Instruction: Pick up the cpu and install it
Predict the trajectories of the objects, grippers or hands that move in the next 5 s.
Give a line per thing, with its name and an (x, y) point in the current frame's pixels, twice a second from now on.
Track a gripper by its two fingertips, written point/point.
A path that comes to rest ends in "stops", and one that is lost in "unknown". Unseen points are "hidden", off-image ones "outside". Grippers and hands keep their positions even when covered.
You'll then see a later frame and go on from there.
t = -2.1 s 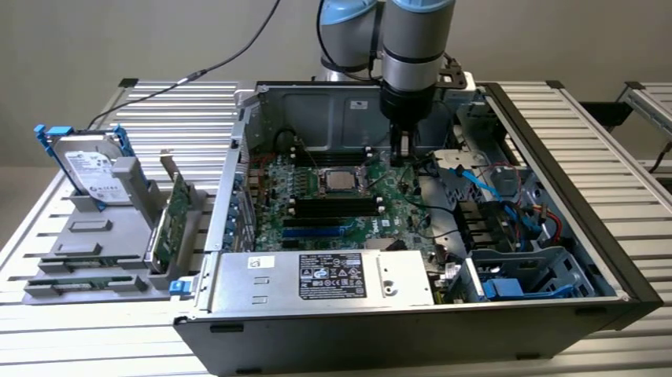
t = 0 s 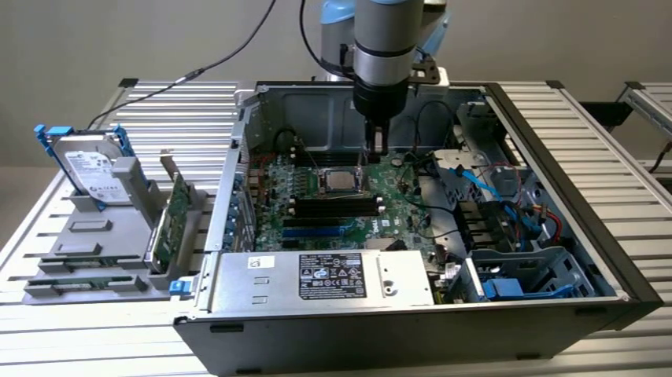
metal socket locking lever: (360, 173) (357, 176) (353, 178) (350, 181) (346, 184) (345, 186) (344, 188) stops
gripper: (373, 160)/(373, 159) (367, 159)/(367, 159) (357, 160)/(357, 159) (344, 160)/(344, 160) (333, 163)/(333, 163) (328, 167)/(328, 167) (324, 171)/(324, 171) (323, 172)/(323, 172) (322, 175)/(322, 175) stops

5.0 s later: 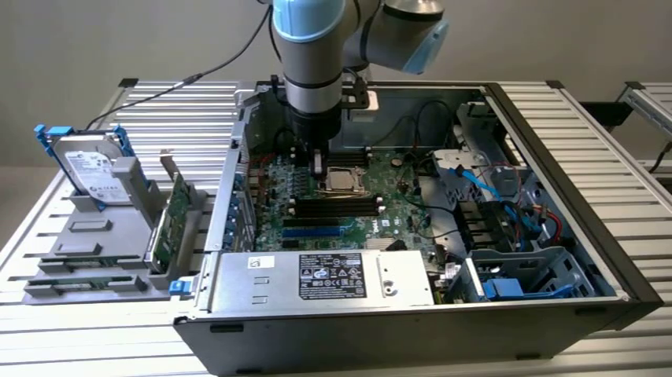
gripper: (320, 177)/(320, 177) (320, 179)/(320, 178) (320, 180)/(320, 180) (320, 181)/(320, 181) (320, 178)/(320, 178) (320, 175)/(320, 175) (320, 173)/(320, 173) (316, 173)/(316, 173) (310, 171)/(310, 171) stops

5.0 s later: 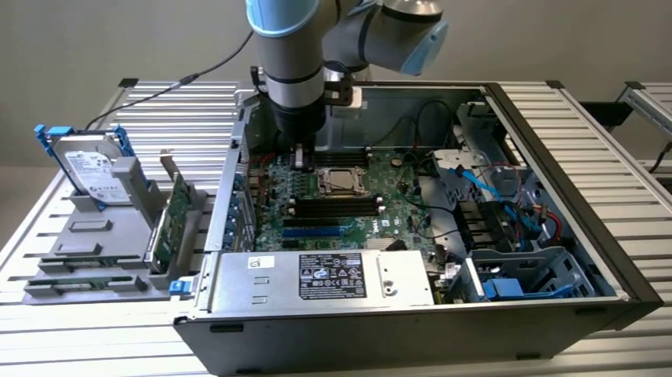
metal socket locking lever: (307, 152) (307, 152) (307, 152) (308, 152) (308, 152) (310, 151) (312, 151) (316, 151) (319, 151) stops
gripper: (308, 170)/(308, 169) (308, 169)/(308, 169) (308, 169)/(308, 168) (307, 168)/(307, 168) (308, 169)/(308, 168) (308, 168)/(308, 168) (307, 164)/(307, 163) (309, 157)/(309, 157) stops

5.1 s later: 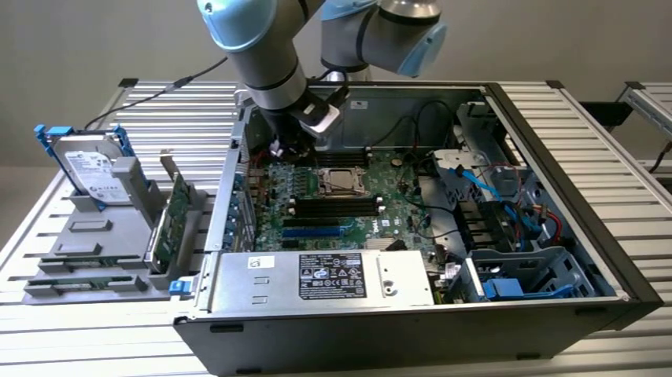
metal socket locking lever: (323, 154) (325, 155) (327, 156) (328, 156) (330, 157) (331, 158) (331, 159) (332, 159) (334, 160) stops

